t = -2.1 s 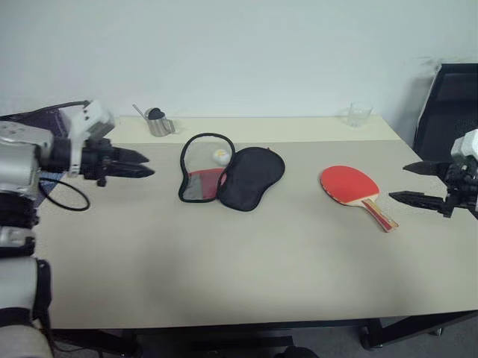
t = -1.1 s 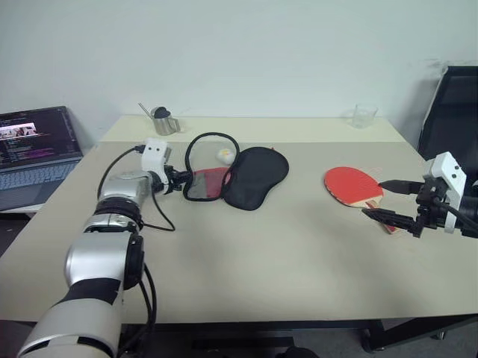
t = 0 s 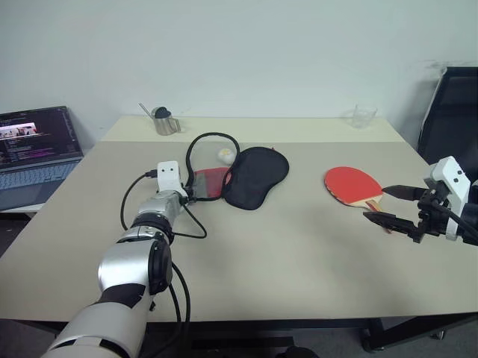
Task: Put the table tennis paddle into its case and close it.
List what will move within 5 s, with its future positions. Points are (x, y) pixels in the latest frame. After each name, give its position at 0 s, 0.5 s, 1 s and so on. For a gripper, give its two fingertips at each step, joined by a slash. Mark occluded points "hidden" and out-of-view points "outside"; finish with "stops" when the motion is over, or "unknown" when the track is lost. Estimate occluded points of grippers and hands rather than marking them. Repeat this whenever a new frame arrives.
black and red paddle case: (235, 173) (243, 174) (252, 172) (253, 176) (255, 175) (257, 175) (259, 175) (261, 176) (265, 176) (269, 175) (271, 175)
left gripper: (188, 184)/(193, 189) (193, 184)/(198, 189) (205, 181)/(211, 186) (207, 186)/(215, 189) (214, 183)/(222, 186) (222, 183)/(230, 186) (224, 183)/(232, 186) (228, 185)/(236, 188) (234, 186)/(242, 189) (240, 184)/(248, 189) (243, 183)/(251, 190)
right gripper: (381, 189)/(362, 213) (379, 188)/(360, 212) (380, 189)/(360, 212) (373, 189)/(354, 213) (363, 188)/(346, 213) (359, 190)/(343, 215) (357, 192)/(341, 217) (356, 192)/(340, 217) (355, 192)/(340, 217) (358, 191)/(342, 215) (367, 188)/(349, 211)

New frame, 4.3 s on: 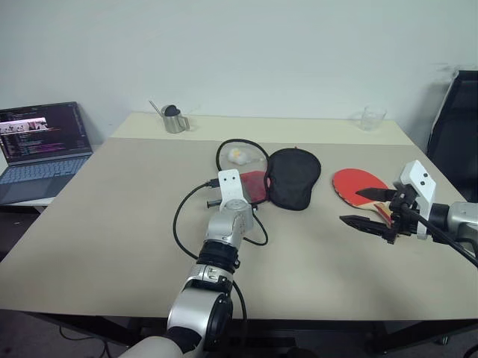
left gripper: (238, 184)/(246, 188) (241, 184)/(250, 189) (245, 183)/(253, 191) (255, 176)/(267, 181) (278, 179)/(293, 195) (272, 180)/(290, 197) (264, 183)/(280, 199) (260, 185)/(277, 201) (259, 189)/(277, 203) stops
right gripper: (355, 192)/(339, 217) (363, 189)/(346, 213) (372, 186)/(353, 208) (400, 181)/(374, 203) (396, 197)/(372, 213) (389, 200)/(374, 207) (367, 169)/(349, 173) (387, 177)/(372, 181) (383, 184)/(363, 188) (378, 189)/(360, 192) (375, 193)/(361, 196)

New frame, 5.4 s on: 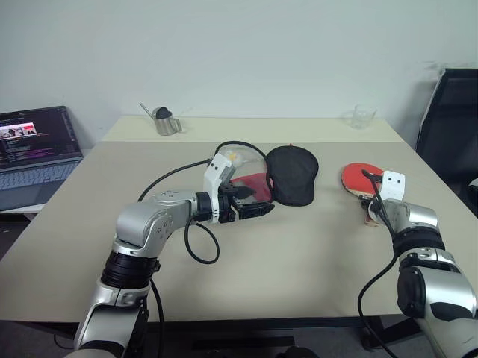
red table tennis paddle: (367, 187) (333, 169) (309, 161) (299, 159) (295, 156) (293, 152) (295, 158) (292, 161) (290, 168) stops
left gripper: (256, 192)/(275, 206) (253, 192)/(272, 206) (248, 193)/(268, 207) (245, 194)/(265, 208) (244, 196)/(265, 209) (244, 199)/(264, 211) (241, 200)/(262, 213) (237, 200)/(260, 213) (237, 202)/(259, 215) (238, 203)/(260, 216) (231, 197)/(253, 207)
right gripper: (373, 196)/(361, 198) (340, 182)/(328, 184) (316, 177)/(304, 179) (305, 176)/(294, 178) (301, 173)/(290, 174) (300, 169)/(289, 170) (300, 175)/(288, 176) (296, 179)/(285, 180) (296, 181)/(283, 182) (300, 171)/(283, 173) (306, 169)/(287, 171)

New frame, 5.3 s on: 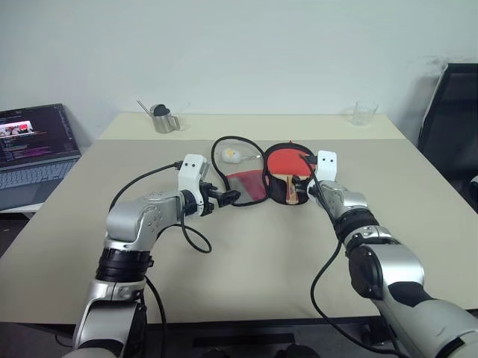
left gripper: (219, 187)/(240, 193) (223, 192)/(244, 198) (230, 192)/(249, 202) (221, 187)/(238, 189) (232, 185)/(249, 186) (232, 186)/(250, 189) (224, 187)/(242, 193) (217, 189)/(235, 197) (226, 191)/(245, 200) (226, 192)/(246, 201) (229, 193)/(249, 203)
right gripper: (311, 178)/(294, 179) (334, 184)/(316, 187) (328, 187)/(310, 190) (330, 183)/(311, 186) (336, 179)/(317, 181) (333, 180)/(314, 183) (323, 184)/(304, 187) (314, 188)/(294, 191) (306, 188)/(290, 191) (304, 188)/(293, 190) (299, 184)/(288, 186)

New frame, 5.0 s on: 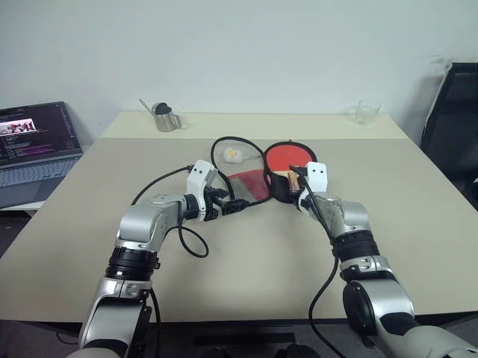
black and red paddle case: (265, 170) (264, 166) (264, 166) (265, 166) (267, 166) (265, 166) (273, 165) (286, 159) (291, 158) (295, 164) (295, 164)
left gripper: (229, 193)/(249, 203) (232, 195)/(251, 205) (232, 197)/(251, 206) (229, 193)/(247, 201) (220, 180)/(236, 180) (235, 183)/(250, 184) (251, 183)/(267, 183) (273, 169)/(288, 168) (291, 183)/(306, 184) (287, 193)/(303, 200) (253, 191)/(269, 205)
right gripper: (299, 184)/(288, 186) (296, 180)/(286, 182) (297, 180)/(285, 182) (303, 175)/(286, 176) (322, 160)/(302, 159) (324, 172)/(306, 172) (326, 173)/(307, 174) (350, 167)/(331, 167) (385, 156)/(364, 155) (378, 161)/(358, 161) (333, 174)/(315, 177)

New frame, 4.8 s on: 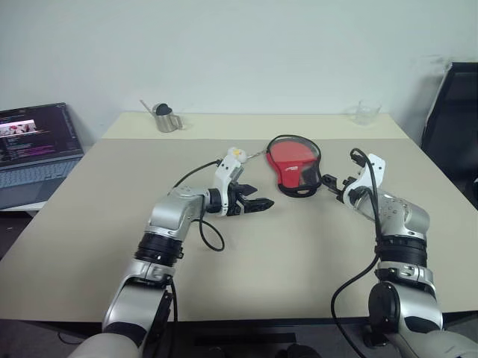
red table tennis paddle: (295, 160) (296, 160) (294, 160) (292, 160) (291, 167) (291, 185) (289, 197) stops
black and red paddle case: (294, 164) (296, 164) (294, 164) (292, 165) (292, 173) (293, 193) (292, 206) (289, 202) stops
left gripper: (258, 189)/(274, 202) (245, 193)/(262, 208) (244, 193)/(261, 208) (243, 192)/(261, 207) (243, 193)/(260, 207) (247, 194)/(263, 209) stops
right gripper: (341, 176)/(322, 178) (322, 172)/(305, 175) (316, 172)/(302, 175) (311, 172)/(300, 175) (309, 192)/(302, 195) (310, 225)/(304, 228) (306, 240)/(300, 244) (307, 232)/(301, 236) (305, 227)/(299, 231) (300, 224)/(296, 228) (303, 222)/(299, 225)

